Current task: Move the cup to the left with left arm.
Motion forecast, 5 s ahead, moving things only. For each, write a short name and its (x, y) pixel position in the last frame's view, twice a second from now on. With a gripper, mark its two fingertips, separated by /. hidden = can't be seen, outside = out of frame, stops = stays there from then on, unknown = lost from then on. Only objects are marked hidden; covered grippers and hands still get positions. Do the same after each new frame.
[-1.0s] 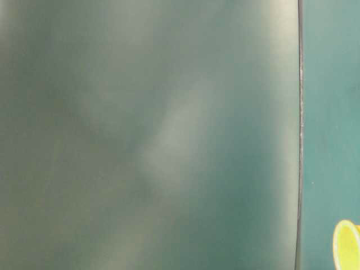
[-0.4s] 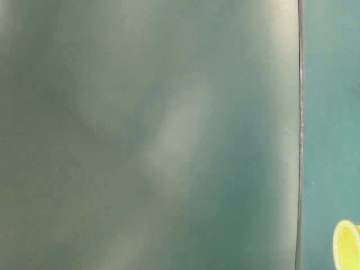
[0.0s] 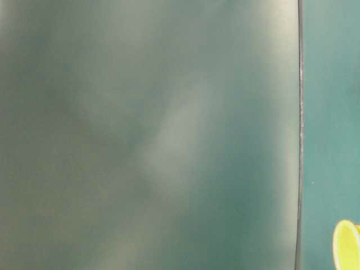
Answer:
yellow plastic cup: (349, 247) (349, 247) (349, 245) (348, 242) (347, 233) (346, 221) (331, 240) hidden hidden hidden hidden
black robot gripper: outside outside outside (354, 246)/(359, 269) (354, 230)/(359, 261) (352, 218)/(359, 242) (319, 229)/(355, 235) outside outside outside outside

